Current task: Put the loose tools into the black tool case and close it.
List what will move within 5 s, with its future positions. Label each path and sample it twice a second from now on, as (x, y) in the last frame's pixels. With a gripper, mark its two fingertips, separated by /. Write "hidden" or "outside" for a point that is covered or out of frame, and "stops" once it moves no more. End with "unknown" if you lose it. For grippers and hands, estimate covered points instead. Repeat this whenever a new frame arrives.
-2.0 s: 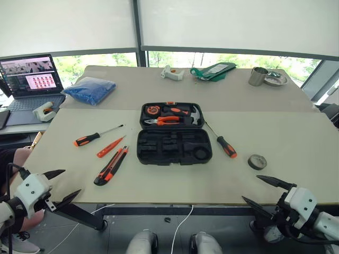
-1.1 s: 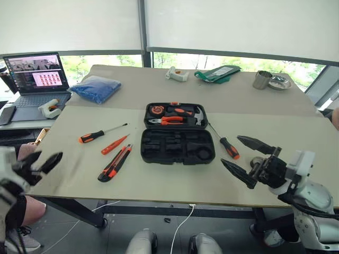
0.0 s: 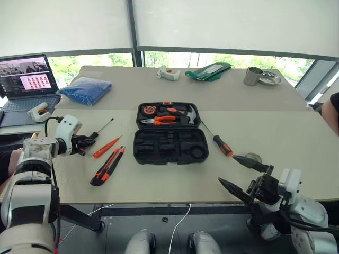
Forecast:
black and orange screwdriver: (96, 134) (149, 121) (170, 133) (165, 134) (167, 133) (169, 133) (170, 134) (166, 135) (166, 135) (164, 135) (162, 135)
black and orange screwdriver: (217, 139) (224, 140) (221, 139) (222, 139) (222, 140) (224, 140) (224, 140) (219, 139) (219, 140) (218, 139) (212, 128)
orange voltage tester pen: (107, 147) (114, 144) hidden (112, 145) (113, 145) hidden hidden (109, 147) (110, 147) (108, 147) (105, 148)
orange and black utility knife: (108, 167) (114, 163) (110, 164) (112, 164) (112, 164) (114, 163) (114, 164) (110, 165) (110, 166) (108, 166) (106, 168)
black tape roll: (253, 160) (260, 163) (257, 161) (258, 161) (258, 162) (260, 163) (260, 163) (255, 160) (255, 160) (254, 160) (252, 160)
left gripper: (93, 138)/(96, 141) (144, 122)/(147, 127) (169, 132)/(170, 135) (162, 132)/(163, 136) (167, 126)/(168, 129) (164, 133)/(166, 135) (166, 133)/(167, 136) (139, 136)/(146, 153) (124, 142)/(134, 163) (132, 139)/(142, 160) (132, 139)/(143, 159)
right gripper: (232, 156)/(218, 177) (249, 136)/(232, 157) (248, 128)/(231, 145) (245, 134)/(227, 152) (245, 138)/(228, 156) (244, 137)/(227, 155) (243, 139)/(226, 153) (282, 169)/(258, 178) (264, 148)/(243, 158) (237, 136)/(223, 149) (220, 126)/(214, 136)

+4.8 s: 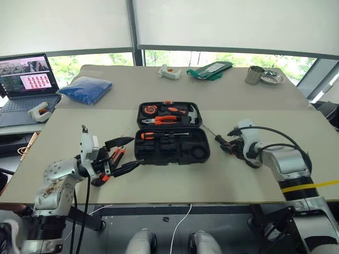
black and orange screwdriver: (165, 135) (159, 135) (161, 135) (160, 135) (160, 135) (159, 135) (159, 135) (155, 136) (154, 136) (158, 135) (158, 135)
black and orange screwdriver: (220, 140) (200, 110) (180, 140) (176, 139) (173, 138) (173, 138) (173, 138) (168, 139) (168, 139) (172, 139) (172, 139)
orange voltage tester pen: (108, 147) (102, 149) (104, 148) (104, 148) (103, 148) (103, 148) (103, 148) (97, 150) (97, 150) (101, 149) (104, 146)
orange and black utility knife: (108, 167) (103, 169) (105, 168) (105, 168) (104, 168) (104, 168) (103, 168) (98, 171) (98, 170) (102, 169) (101, 169)
black tool case: (171, 133) (166, 133) (168, 133) (167, 133) (166, 133) (166, 133) (166, 133) (161, 134) (161, 134) (165, 134) (165, 134)
left gripper: (135, 138)/(144, 159) (129, 139)/(141, 158) (123, 141)/(137, 158) (124, 141)/(138, 158) (124, 141)/(139, 157) (124, 139)/(139, 155) (122, 136)/(138, 151) (119, 139)/(135, 154) (62, 159)/(84, 169) (51, 152)/(72, 161) (89, 134)/(103, 144)
right gripper: (227, 135)/(220, 147) (210, 113)/(204, 120) (189, 135)/(188, 142) (186, 134)/(186, 141) (184, 133)/(184, 141) (180, 133)/(179, 138) (174, 132)/(173, 135) (168, 135)/(167, 137) (184, 138)/(179, 154) (200, 134)/(190, 158) (202, 128)/(191, 152)

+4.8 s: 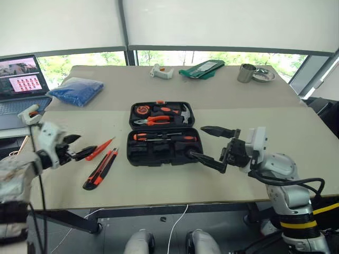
orange voltage tester pen: (100, 149) (111, 140) (122, 131) (143, 131) (146, 138) (150, 144) (152, 146) (152, 146) (151, 146) (150, 146) (153, 145)
left gripper: (81, 136)/(97, 147) (100, 132)/(110, 141) (119, 128)/(123, 135) (136, 128)/(139, 138) (141, 132)/(145, 144) (147, 135)/(151, 150) (151, 136)/(152, 139) (150, 142)/(151, 145) (136, 143)/(140, 149) (78, 160)/(93, 174) (65, 172)/(84, 182)
right gripper: (200, 128)/(189, 152) (206, 127)/(195, 151) (211, 126)/(200, 150) (216, 128)/(205, 151) (217, 131)/(207, 153) (218, 134)/(208, 156) (215, 134)/(206, 156) (213, 135)/(205, 157) (211, 139)/(203, 160) (207, 145)/(201, 171) (199, 154)/(197, 183)

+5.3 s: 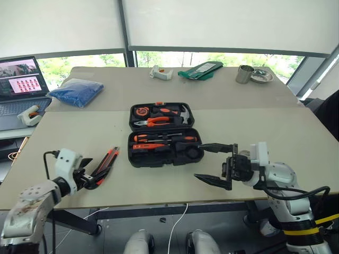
orange and black utility knife: (102, 168) (123, 153) (144, 139) (159, 153) (161, 154) (160, 156) (161, 157) (161, 157) (160, 157) (159, 157) (161, 157)
left gripper: (93, 158)/(111, 167) (117, 146)/(128, 157) (142, 134)/(145, 148) (157, 147)/(157, 159) (159, 146)/(159, 157) (160, 139)/(161, 143) (159, 149)/(160, 152) (161, 152)/(162, 155) (152, 152)/(155, 163) (141, 151)/(145, 173) (146, 150)/(151, 173)
right gripper: (198, 147)/(194, 175) (203, 143)/(198, 170) (208, 139)/(202, 166) (220, 143)/(212, 169) (220, 144)/(213, 168) (219, 144)/(211, 168) (217, 145)/(209, 169) (217, 146)/(209, 169) (244, 154)/(231, 173) (278, 164)/(258, 177) (256, 159)/(242, 172)

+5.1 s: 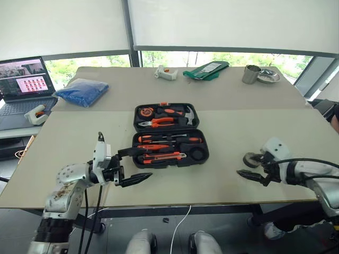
black and orange screwdriver: (162, 137) (160, 137) (161, 137) (160, 137) (160, 137) (156, 138) (152, 142) (151, 142) (158, 142) (174, 156) (172, 156)
black and orange screwdriver: (176, 141) (174, 140) (175, 140) (174, 140) (174, 140) (169, 141) (165, 149) (164, 148) (172, 148) (188, 162) (186, 162)
orange voltage tester pen: (155, 147) (153, 147) (154, 147) (153, 147) (153, 147) (148, 148) (142, 152) (141, 151) (149, 152) (165, 167) (163, 167)
orange and black utility knife: (162, 158) (160, 158) (161, 158) (160, 158) (160, 158) (155, 158) (145, 165) (145, 164) (154, 164) (171, 181) (169, 181)
black tape roll: (252, 160) (248, 154) (198, 150) (197, 151) (196, 152) (191, 153) (183, 165) (182, 164) (192, 164) (213, 180) (210, 179)
black tool case: (169, 135) (167, 135) (167, 135) (167, 135) (167, 135) (162, 136) (157, 142) (156, 141) (164, 141) (182, 155) (180, 155)
left gripper: (148, 150)/(153, 173) (146, 147)/(155, 171) (141, 146)/(151, 167) (139, 143)/(149, 165) (109, 129)/(120, 135) (130, 129)/(132, 132) (144, 137)/(145, 140) (118, 125)/(121, 127) (131, 133)/(133, 136) (146, 147)/(147, 149) (121, 138)/(133, 144)
right gripper: (249, 158)/(236, 171) (244, 153)/(240, 158) (197, 151)/(194, 155) (194, 150)/(192, 155) (215, 128)/(211, 132) (197, 127)/(196, 129) (195, 141)/(193, 144) (198, 141)/(196, 143) (197, 137)/(195, 140) (214, 148)/(213, 151) (232, 138)/(223, 147)

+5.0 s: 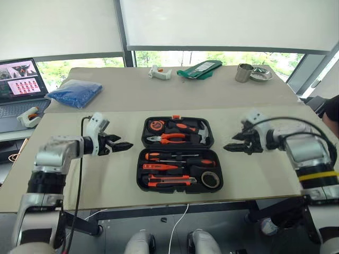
black and orange screwdriver: (172, 156) (171, 156) (173, 156) (171, 152) (169, 152) (167, 155) (166, 153) (169, 153) (168, 152) (167, 151) (166, 144)
black and orange screwdriver: (186, 162) (186, 162) (187, 162) (186, 157) (184, 157) (182, 158) (181, 157) (185, 158) (183, 157) (183, 155) (181, 148)
orange voltage tester pen: (163, 167) (162, 167) (164, 167) (163, 162) (161, 163) (160, 167) (160, 166) (162, 166) (161, 164) (159, 161) (158, 156)
orange and black utility knife: (169, 181) (169, 182) (171, 180) (169, 175) (168, 176) (168, 179) (168, 178) (170, 178) (168, 177) (166, 173) (165, 169)
black tape roll: (210, 179) (210, 180) (211, 179) (210, 172) (208, 172) (207, 171) (207, 170) (209, 171) (208, 171) (206, 169) (204, 162)
black tool case: (180, 155) (179, 155) (181, 155) (179, 146) (177, 144) (174, 148) (174, 152) (177, 152) (176, 150) (175, 147) (172, 133)
left gripper: (121, 138)/(133, 144) (146, 133)/(147, 137) (148, 135)/(149, 139) (143, 131)/(144, 134) (135, 133)/(139, 143) (126, 141)/(134, 163) (116, 136)/(127, 147) (136, 135)/(137, 137) (142, 134)/(142, 137) (141, 132)/(142, 135) (132, 123)/(134, 127)
right gripper: (232, 138)/(223, 147) (207, 138)/(206, 142) (209, 135)/(208, 139) (211, 130)/(210, 133) (221, 133)/(217, 141) (235, 140)/(225, 159) (233, 140)/(222, 155) (207, 131)/(205, 134) (202, 130)/(201, 134) (200, 129)/(200, 132) (206, 116)/(204, 120)

